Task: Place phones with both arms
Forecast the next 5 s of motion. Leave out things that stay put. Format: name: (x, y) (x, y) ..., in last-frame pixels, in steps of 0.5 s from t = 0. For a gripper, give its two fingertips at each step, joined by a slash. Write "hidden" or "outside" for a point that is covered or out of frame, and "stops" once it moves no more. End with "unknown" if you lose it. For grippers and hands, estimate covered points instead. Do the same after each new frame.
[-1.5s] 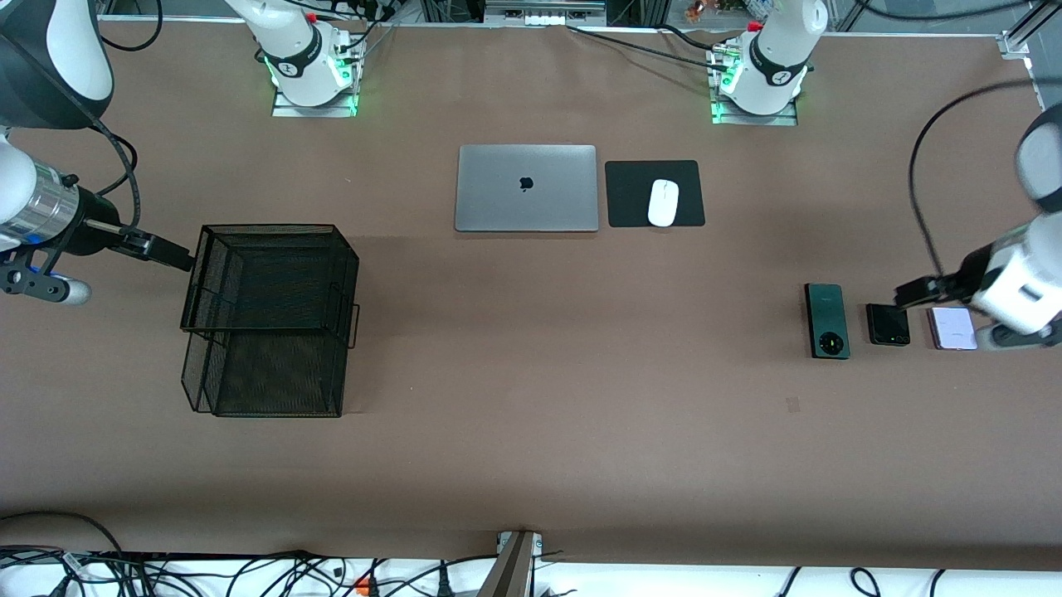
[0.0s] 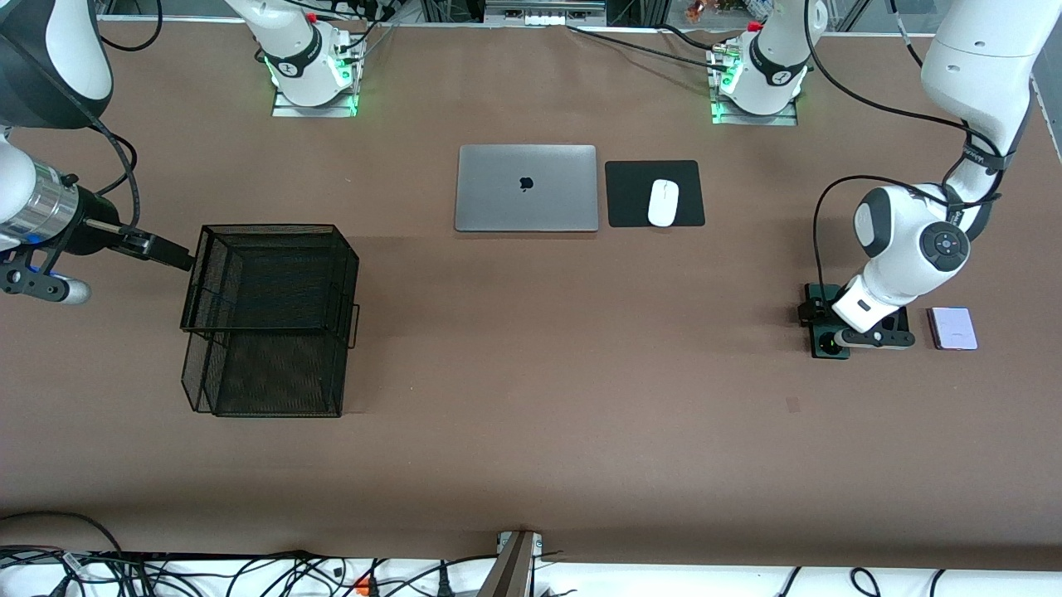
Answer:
green smartphone: (826, 320) (826, 320) (827, 321) (827, 327) (793, 338) (668, 326) (566, 307) (522, 303) (509, 307) stops
robot's left gripper: (805, 323)/(847, 325) (805, 322)/(848, 325) (805, 326)/(847, 329) (810, 328)/(846, 331) (785, 350)/(822, 354) (648, 328)/(685, 325) (546, 309)/(581, 306) (495, 296)/(530, 296) (491, 311)/(526, 310) (520, 329)/(565, 324) (625, 337)/(674, 330)
robot's right gripper: (134, 249)/(187, 265) (134, 249)/(188, 264) (135, 249)/(188, 264) (134, 248)/(188, 264) (134, 248)/(188, 264) (134, 248)/(188, 264) (134, 248)/(188, 264) (135, 248)/(188, 264) (135, 248)/(188, 264) (135, 248)/(188, 264) (184, 250)/(238, 264)

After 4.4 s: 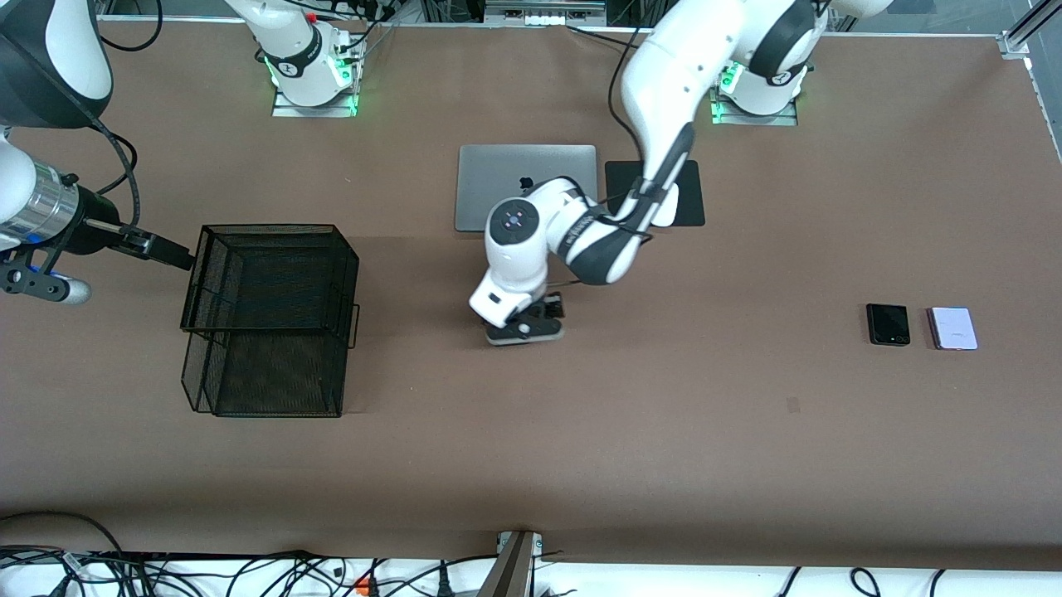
green smartphone: (509, 307) (509, 307) (509, 307) (509, 307) (509, 307) (509, 307) (509, 307) (509, 307) (505, 314) (428, 321) (298, 326)
robot's left gripper: (499, 324)/(542, 321) (595, 336)/(644, 328) (735, 339)/(787, 339) (865, 332)/(918, 342) (906, 326)/(956, 333) (885, 316)/(929, 319) (874, 314)/(917, 316) (866, 318)/(909, 321) (867, 322)/(910, 326) stops
robot's right gripper: (135, 248)/(188, 264) (151, 249)/(205, 264) (302, 256)/(354, 267) (443, 274)/(492, 277) (475, 295)/(519, 293) (486, 297)/(528, 292) (486, 301)/(527, 294) (488, 303)/(528, 295) (491, 306)/(525, 299) (434, 329)/(473, 327) (263, 323)/(311, 319)

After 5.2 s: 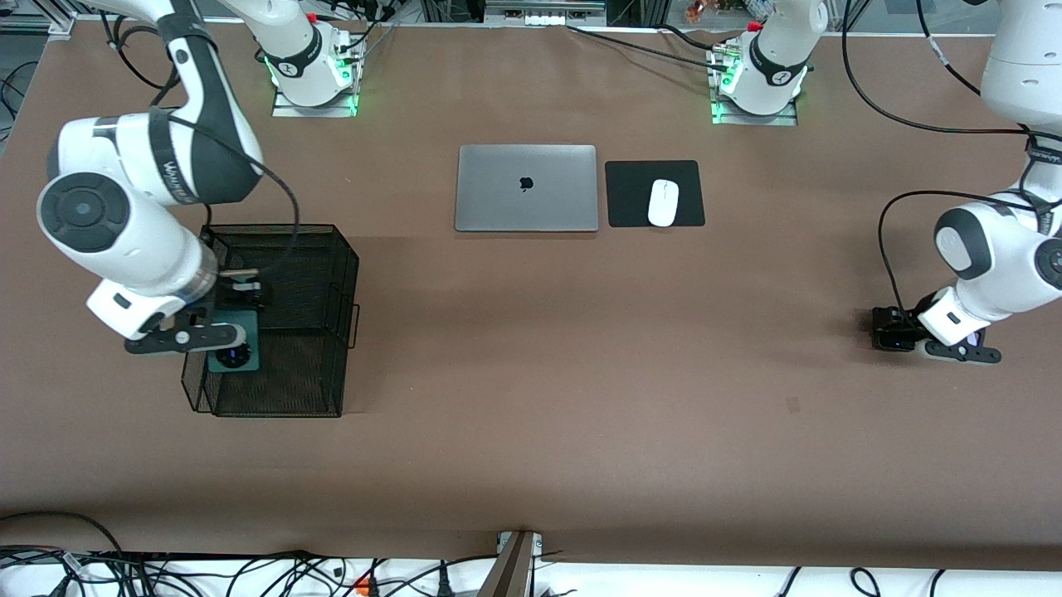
green smartphone: (234, 328) (224, 292) (223, 276) (228, 279) (231, 285) stops
black folded phone: (894, 330) (874, 341) (788, 346) (666, 339) (568, 321) (532, 315) stops
robot's left gripper: (878, 332)/(913, 337) (875, 342)/(911, 348) (773, 353)/(809, 358) (654, 343)/(690, 342) (544, 324)/(580, 322) (509, 317)/(543, 316) (507, 318)/(543, 316) (542, 338)/(589, 330) (667, 346)/(715, 334) (795, 353)/(846, 347) (905, 341)/(957, 340)
robot's right gripper: (208, 312)/(258, 308) (196, 277)/(241, 275) (206, 260)/(247, 261) (212, 265)/(251, 266) (217, 272)/(256, 273) (210, 275)/(257, 277) (188, 277)/(238, 279) (194, 280)/(248, 283) (339, 270)/(389, 281) (482, 293)/(529, 295) (506, 326)/(550, 322)

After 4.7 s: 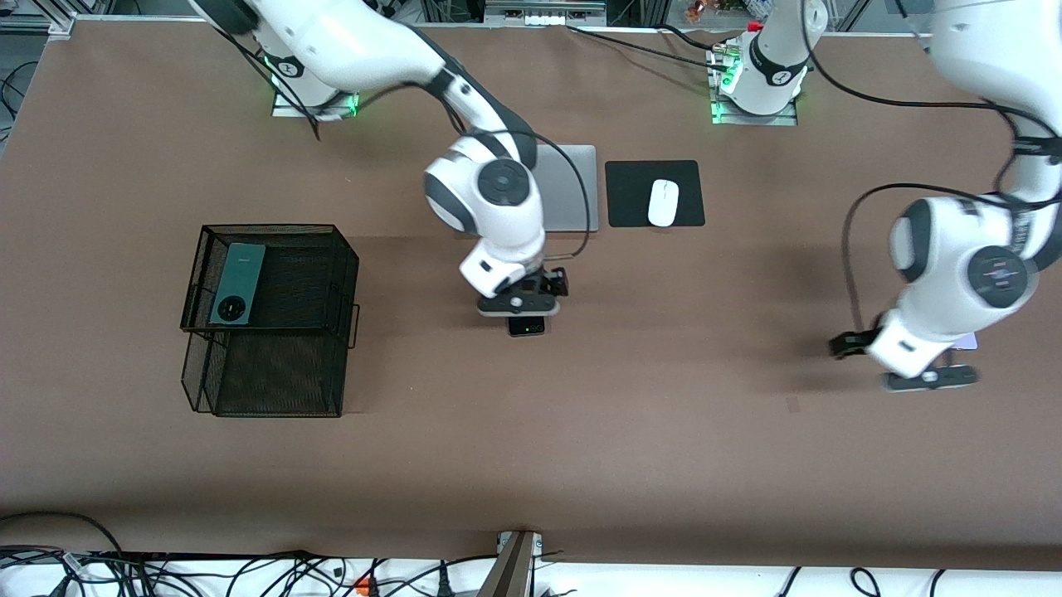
black folded phone: (526, 315) (526, 315) (526, 315) (526, 315) (526, 315) (526, 315) (517, 312) (438, 319) (288, 322) (281, 296) (286, 290)
lilac folded phone: (953, 328) (953, 328) (953, 328) (953, 328) (953, 328) (953, 328) (956, 328) (954, 336) (891, 364) (765, 369) (637, 341)
robot's left gripper: (837, 354)/(889, 350) (926, 334)/(978, 335) (932, 328)/(978, 329) (936, 327)/(980, 327) (940, 330)/(984, 332) (934, 332)/(977, 334) (934, 335)/(972, 336) (934, 342)/(971, 344) (878, 371)/(917, 379) (745, 379)/(782, 382) (607, 344)/(644, 340)
robot's right gripper: (502, 301)/(548, 301) (504, 330)/(547, 323) (503, 330)/(545, 320) (502, 328)/(543, 318) (501, 326)/(542, 316) (506, 325)/(540, 316) (497, 322)/(532, 315) (416, 328)/(460, 323) (245, 333)/(293, 330) (265, 295)/(306, 294) (268, 291)/(308, 291)

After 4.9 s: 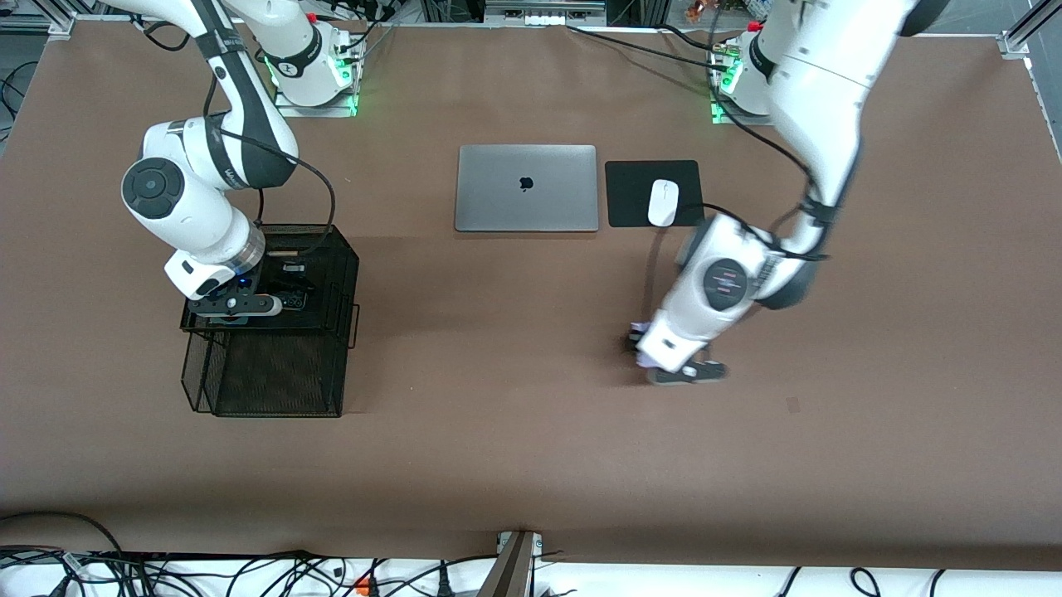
lilac folded phone: (654, 345) (586, 327) (532, 313) stops
robot's left gripper: (637, 351)/(674, 349) (540, 332)/(576, 327) (510, 318)/(546, 315) (511, 325)/(553, 322) (585, 367)/(632, 355) (723, 365)/(778, 353) (875, 314)/(940, 306) (925, 268)/(992, 263) (882, 240)/(947, 241) (872, 221)/(936, 225) (871, 220)/(934, 224)
robot's right gripper: (269, 292)/(309, 291) (270, 291)/(310, 291) (266, 292)/(310, 292) (252, 298)/(300, 300) (224, 289)/(277, 292) (363, 289)/(411, 304) (494, 297)/(542, 298) (508, 321)/(551, 314) stops

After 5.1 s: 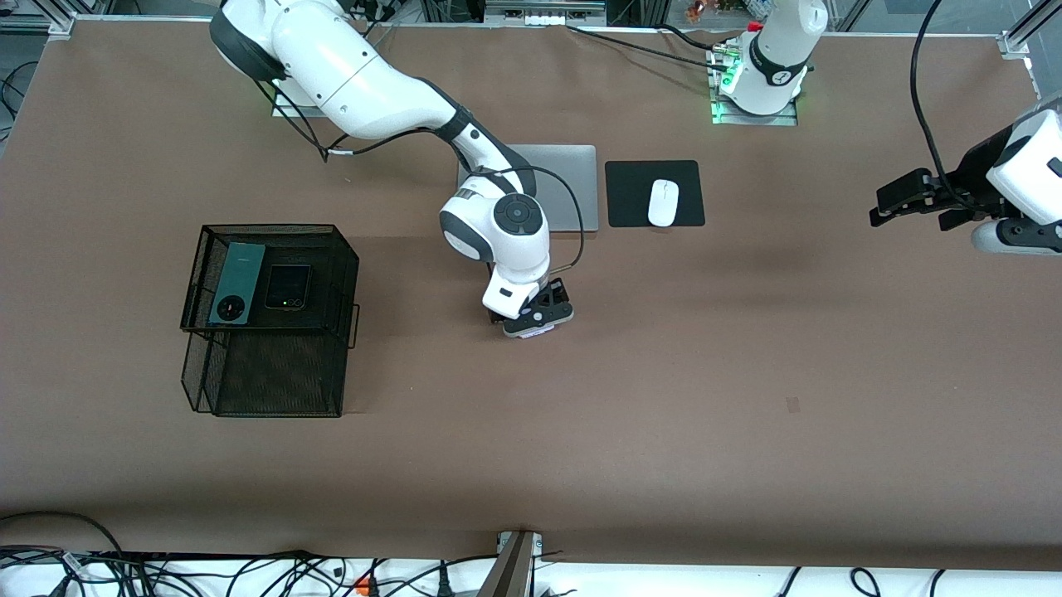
lilac folded phone: (531, 313) (531, 314) (524, 320) (435, 359) (299, 379) (256, 374) (260, 370) (267, 366) stops
robot's left gripper: (872, 220)/(936, 223) (897, 221)/(964, 222) stops
robot's right gripper: (508, 324)/(549, 312) (508, 323)/(548, 311) (511, 326)/(546, 315) (414, 366)/(457, 361) (255, 383)/(305, 379) (238, 375)/(283, 375) (243, 367)/(283, 368) (244, 364)/(288, 367) (220, 361)/(267, 365) (152, 310)/(208, 315) (155, 251)/(214, 257)

